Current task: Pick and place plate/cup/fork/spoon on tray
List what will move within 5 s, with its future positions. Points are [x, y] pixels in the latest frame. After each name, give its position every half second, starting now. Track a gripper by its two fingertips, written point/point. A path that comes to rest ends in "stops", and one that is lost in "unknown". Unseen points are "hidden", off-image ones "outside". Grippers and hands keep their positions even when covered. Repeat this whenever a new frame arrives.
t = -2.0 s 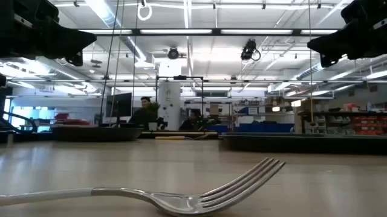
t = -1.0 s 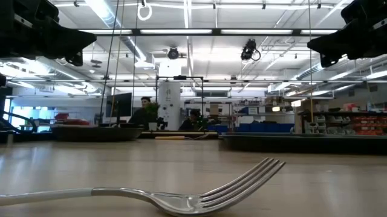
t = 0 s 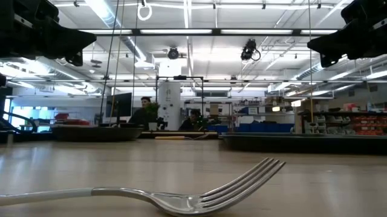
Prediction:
dark metal tray: [308, 143] [308, 143] [308, 143] [308, 143] [308, 143] [308, 143] [308, 143] [308, 143] [308, 143] [304, 143] [276, 131]
robot's left gripper: [96, 38]/[95, 37] [96, 38]/[95, 37] [96, 38]/[95, 37] [94, 29]/[94, 28] [119, 25]/[119, 24] [160, 57]/[160, 56] [227, 72]/[226, 64] [281, 125]/[292, 129] [284, 140]/[291, 143] [284, 144]/[286, 146] [223, 101]/[221, 100]

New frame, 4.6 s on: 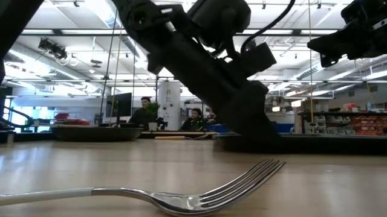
dark metal tray: [304, 143] [269, 128] [236, 122] [216, 145] [209, 147] [209, 147] [209, 147] [211, 148] [209, 150] [172, 154] [170, 154]
robot's left gripper: [282, 143]/[285, 145] [200, 93]/[196, 93] [116, 110]/[109, 109] [94, 129]/[87, 128] [99, 127]/[81, 126] [235, 78]/[239, 77] [277, 97]/[284, 95] [313, 133]/[319, 133] [332, 158]/[339, 159] [218, 135]/[220, 136] [117, 117]/[117, 119]
robot's right gripper: [309, 44]/[308, 45] [309, 44]/[308, 45] [309, 42]/[307, 43] [309, 42]/[307, 43] [309, 42]/[307, 43] [309, 42]/[307, 43] [309, 38]/[307, 39] stops

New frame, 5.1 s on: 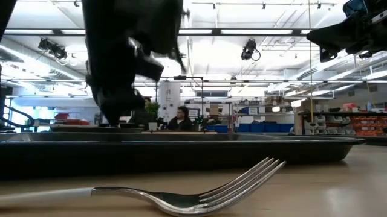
dark metal tray: [169, 154] [179, 155] [189, 156] [193, 156] [195, 153] [198, 150] [198, 150] [205, 148] [213, 147] [218, 147] [213, 148]
robot's left gripper: [112, 125]/[113, 127] [142, 145]/[142, 145] [186, 139]/[187, 139] [125, 125]/[125, 126] [117, 143]/[118, 144] [145, 140]/[146, 140] [138, 137]/[138, 137] [128, 144]/[129, 144] [154, 143]/[154, 143] [139, 145]/[139, 145] [130, 148]/[131, 148]

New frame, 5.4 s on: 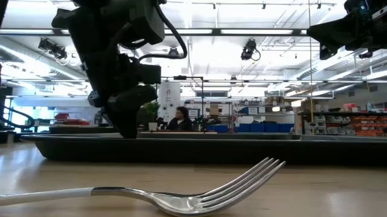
white-handled metal fork: [139, 194] [139, 194] [139, 194] [139, 194] [139, 194] [139, 194] [142, 172] [147, 135] [152, 98] [146, 98] [132, 121]
robot's left gripper: [136, 142]/[136, 142] [150, 84]/[150, 84] [140, 25]/[140, 25] outside [103, 36]/outside [116, 156]/[66, 154] [119, 191]/[101, 200] [103, 179]/[100, 180] [195, 54]/[196, 53] [164, 95]/[165, 95] [150, 118]/[152, 118]
robot's right gripper: [309, 31]/[307, 32] [309, 31]/[307, 32] [309, 24]/[307, 26] outside/[312, 3] outside outside outside outside outside outside outside

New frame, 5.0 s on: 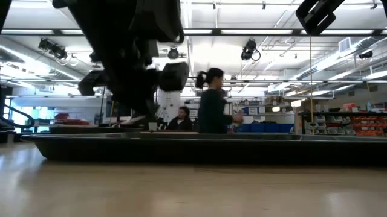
white-handled metal fork: [132, 121] [114, 135] [109, 141] stops
robot's left gripper: [150, 118]/[152, 118] [123, 133]/[126, 134] [112, 136]/[120, 138] [129, 103]/[138, 106] [182, 103]/[190, 103] [175, 124]/[181, 124] [167, 126]/[172, 126] [164, 136]/[169, 136] [168, 139]/[174, 140] [169, 141]/[171, 141] [173, 132]/[173, 132]

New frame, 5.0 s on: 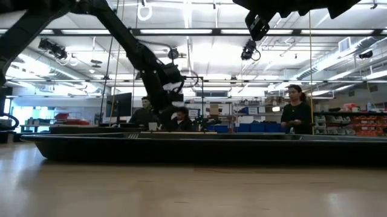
robot's left gripper: [173, 132]/[173, 132] [183, 118]/[183, 118] [178, 133]/[182, 134] [176, 139]/[179, 139] [174, 142]/[176, 143] [172, 141]/[172, 141] [176, 105]/[176, 105] [175, 95]/[175, 95] [162, 115]/[169, 117] [164, 133]/[175, 134] [167, 140]/[175, 141]
robot's right gripper: outside [239, 2]/[238, 2] [238, 5]/[237, 5] [234, 10]/[234, 10] [233, 11]/[232, 11] [233, 12]/[233, 12] [240, 12]/[239, 12] outside outside stops

